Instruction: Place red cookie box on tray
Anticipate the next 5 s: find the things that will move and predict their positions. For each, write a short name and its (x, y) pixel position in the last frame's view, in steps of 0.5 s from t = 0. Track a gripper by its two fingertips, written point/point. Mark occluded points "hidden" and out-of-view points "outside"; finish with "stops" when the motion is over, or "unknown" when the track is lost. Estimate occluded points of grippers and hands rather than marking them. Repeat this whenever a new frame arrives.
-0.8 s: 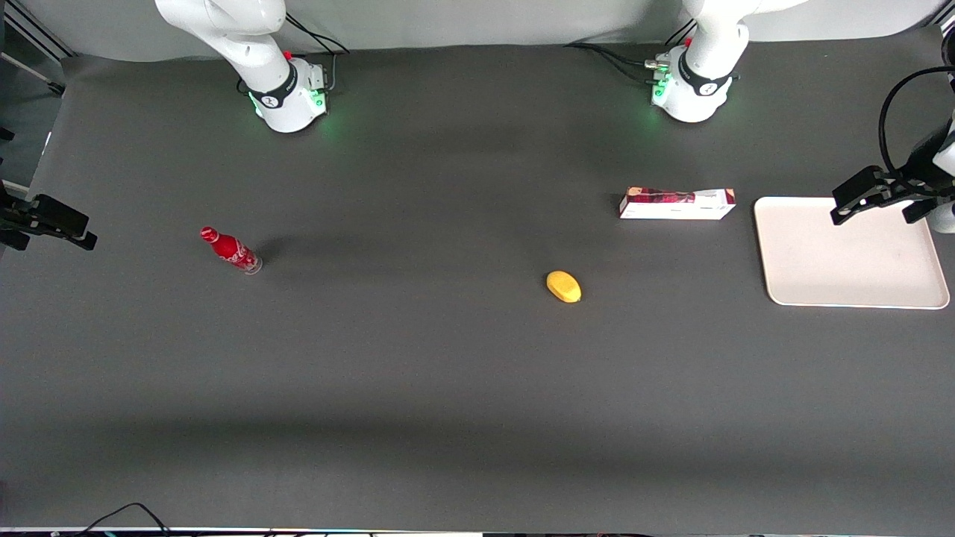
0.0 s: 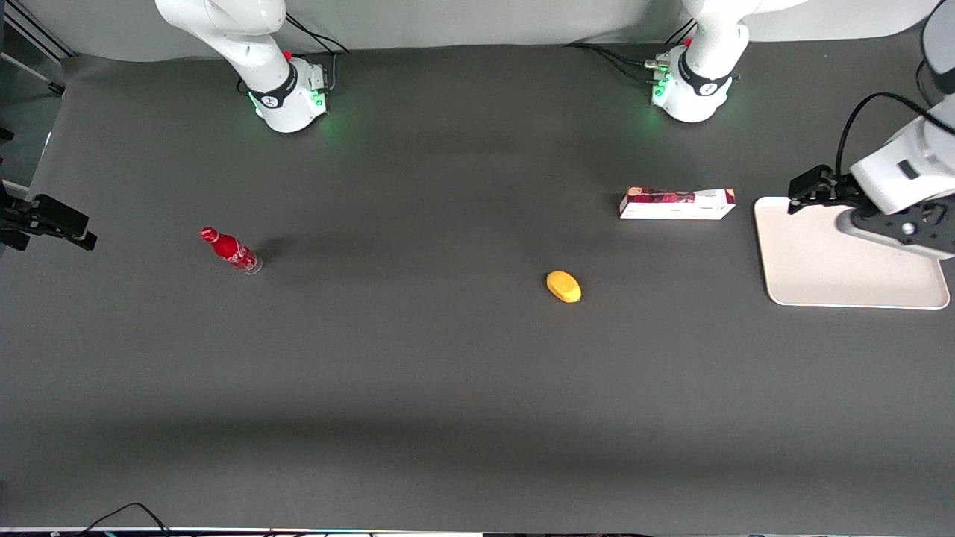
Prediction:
red cookie box: (677, 203) (677, 203) (677, 203) (677, 203) (677, 203) (677, 203) (677, 203) (677, 203) (683, 212) (690, 224) (697, 235)
right gripper: (789, 210)/(792, 188) (772, 217)/(773, 196) (753, 222)/(751, 202) (719, 217)/(719, 199) (709, 218)/(709, 200) (698, 220)/(698, 201) (689, 220)/(689, 201) (683, 212)/(683, 196) (691, 217)/(690, 203) (703, 225)/(699, 212) (714, 234)/(708, 222)

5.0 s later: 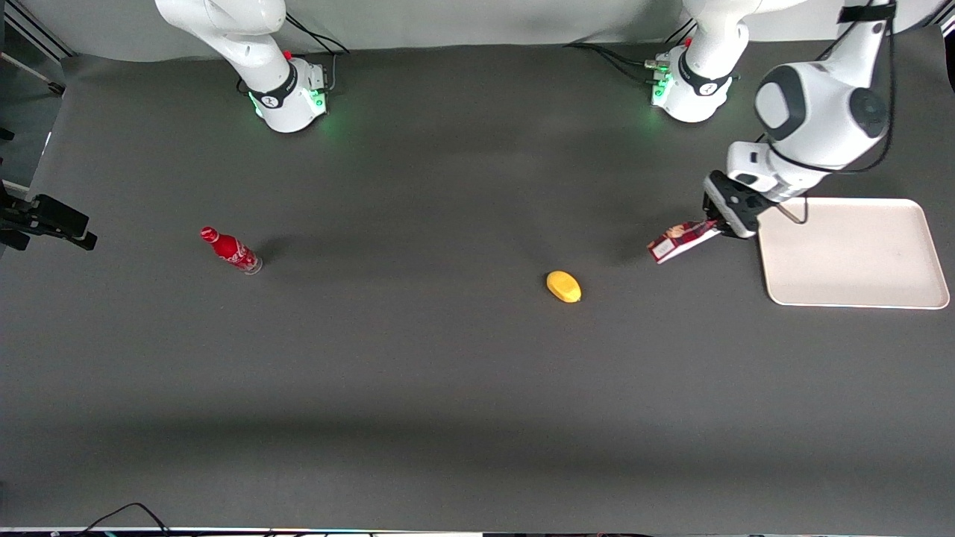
red cookie box: (697, 236) hidden hidden hidden hidden (943, 250) (938, 253) stops
right gripper: (715, 234)/(709, 222) outside outside outside outside outside (939, 254)/(943, 249) (937, 253)/(943, 249) (935, 252)/(943, 248) outside outside

